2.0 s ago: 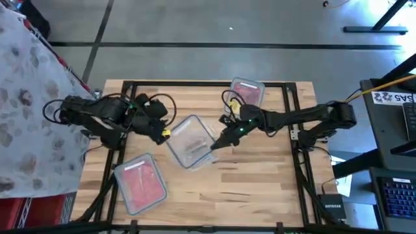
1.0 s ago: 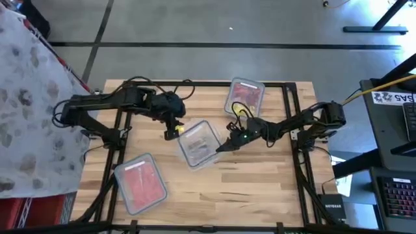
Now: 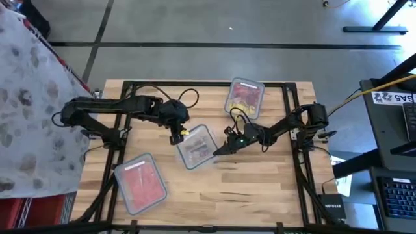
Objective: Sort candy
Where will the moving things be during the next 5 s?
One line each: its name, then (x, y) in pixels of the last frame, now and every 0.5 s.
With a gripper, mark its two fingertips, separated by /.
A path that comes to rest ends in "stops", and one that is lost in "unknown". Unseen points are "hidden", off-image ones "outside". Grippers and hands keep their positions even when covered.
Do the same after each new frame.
clear lid with grey rim: (197, 147) (199, 143) (199, 145) (199, 146) (199, 147) (201, 148) (202, 151) (202, 152) (203, 152) (200, 142) (199, 138)
clear plastic candy container: (196, 151) (197, 150) (196, 150) (196, 150) (197, 150) (199, 152) (200, 154) (200, 155) (201, 154) (200, 145) (200, 140)
left gripper: (183, 138)/(181, 140) (183, 138)/(181, 140) (180, 138)/(178, 139) (179, 135)/(177, 136) (179, 135)/(177, 136) (180, 138)/(178, 139) (181, 140)/(179, 141) (186, 139)/(185, 140) (192, 143)/(190, 144) (192, 132)/(191, 133) (193, 131)/(192, 133)
right gripper: (213, 153)/(214, 155) (214, 151)/(215, 153) (219, 159)/(221, 161) (223, 162)/(225, 164) (223, 162)/(225, 163) (223, 161)/(225, 162) (223, 156)/(225, 157) (226, 149)/(227, 151) (220, 144)/(222, 145) (214, 140)/(216, 141) (216, 140)/(218, 141)

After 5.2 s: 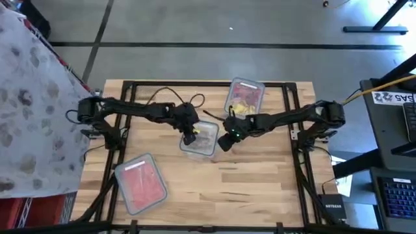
clear lid with grey rim: (200, 138) (201, 134) (198, 128) (192, 128) (185, 126) (186, 125) (187, 124) (185, 125) (183, 127) (181, 128) (181, 130)
clear plastic candy container: (200, 140) (201, 136) (198, 131) (193, 130) (186, 128) (187, 127) (188, 125) (186, 127) (184, 129) (182, 130) (182, 132)
left gripper: (194, 135)/(192, 136) (197, 132)/(195, 134) (194, 130)/(192, 132) (188, 131)/(186, 132) (185, 127)/(183, 129) (188, 126)/(186, 128) (190, 125)/(188, 126) (188, 125)/(186, 126) (186, 125)/(184, 126) (185, 126)/(183, 127) (184, 129)/(182, 131)
right gripper: (218, 140)/(220, 142) (214, 139)/(216, 140) (212, 131)/(214, 132) (212, 126)/(214, 127) (209, 137)/(211, 138) (205, 130)/(207, 132) (201, 128)/(203, 129) (203, 130)/(205, 132) (205, 132)/(207, 134) (205, 129)/(207, 130) (202, 126)/(204, 127)

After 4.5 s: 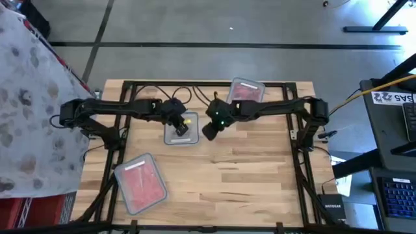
clear lid with grey rim: (181, 128) (181, 130) (181, 133) (181, 133) (174, 139) (176, 140) (182, 136) (185, 126) (185, 120) stops
clear plastic candy container: (182, 130) (182, 132) (182, 135) (182, 135) (175, 141) (177, 141) (183, 138) (186, 128) (185, 122) stops
left gripper: (185, 126)/(183, 127) (184, 129)/(182, 131) (183, 133)/(181, 134) (178, 133)/(176, 135) (184, 131)/(182, 132) (179, 135)/(177, 136) (179, 136)/(177, 138) (185, 121)/(183, 123) (174, 102)/(173, 104) (142, 101)/(142, 103) (136, 105)/(136, 107)
right gripper: (205, 129)/(207, 130) (202, 126)/(204, 127) (199, 124)/(201, 125) (192, 116)/(194, 118) (198, 137)/(200, 138) (194, 131)/(196, 132) (195, 124)/(197, 125) (209, 110)/(210, 111) (232, 98)/(233, 100) (256, 97)/(256, 99) (255, 98)/(255, 100)

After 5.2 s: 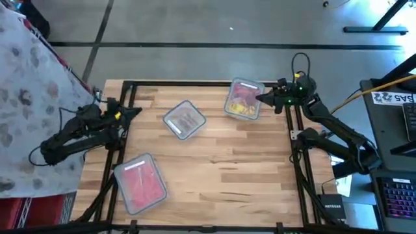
left gripper: (142, 108)/(142, 110) (158, 110)/(158, 112) (158, 109)/(158, 111) (159, 109)/(159, 111) (159, 109)/(159, 111) (159, 109)/(159, 111) (159, 110)/(159, 112) (159, 111)/(159, 113) (160, 116)/(160, 117) (161, 120)/(161, 121) (161, 120)/(161, 121)
right gripper: (255, 97)/(256, 99) (257, 100)/(257, 102) (258, 105)/(258, 106) (259, 103)/(259, 105) (257, 110)/(257, 111) (257, 116)/(257, 117) (257, 122)/(257, 124) (257, 126)/(257, 127) stops

